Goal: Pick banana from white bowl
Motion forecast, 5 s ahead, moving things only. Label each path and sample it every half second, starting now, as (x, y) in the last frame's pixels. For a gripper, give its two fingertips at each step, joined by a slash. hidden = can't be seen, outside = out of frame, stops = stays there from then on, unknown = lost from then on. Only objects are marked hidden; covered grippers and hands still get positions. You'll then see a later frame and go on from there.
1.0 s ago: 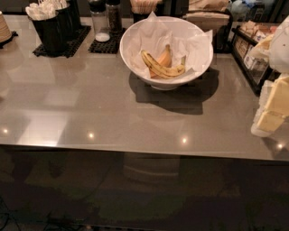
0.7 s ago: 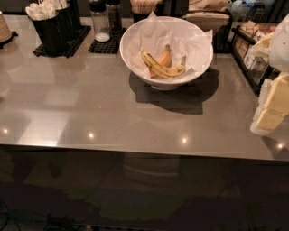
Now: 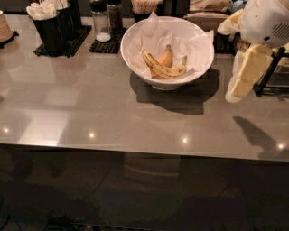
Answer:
robot gripper: (232, 99)/(219, 30) (198, 77)/(181, 18) (185, 69)/(169, 13) (185, 67)/(171, 11) (183, 63)/(171, 8) (179, 61)/(169, 15) (175, 60)/(167, 22) (176, 63)/(168, 27) (177, 66)/(169, 32) (176, 69)/(168, 38) (174, 73)/(168, 46)

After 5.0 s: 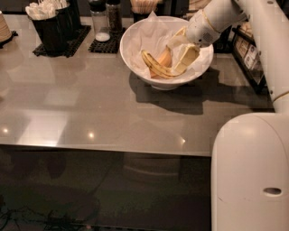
spotted yellow banana: (163, 68) (163, 68) (163, 68) (163, 68) (163, 68) (163, 67) (163, 67) (163, 67) (161, 62) (160, 52) (162, 50)
robot gripper: (174, 73)/(168, 46) (172, 77)/(169, 53) (172, 78)/(169, 56) (172, 79)/(168, 60) (172, 79)/(168, 64) (171, 79)/(167, 67) (171, 78)/(168, 67) (171, 77)/(168, 67) (169, 72)/(168, 61) (170, 64)/(168, 50) (174, 63)/(170, 48)

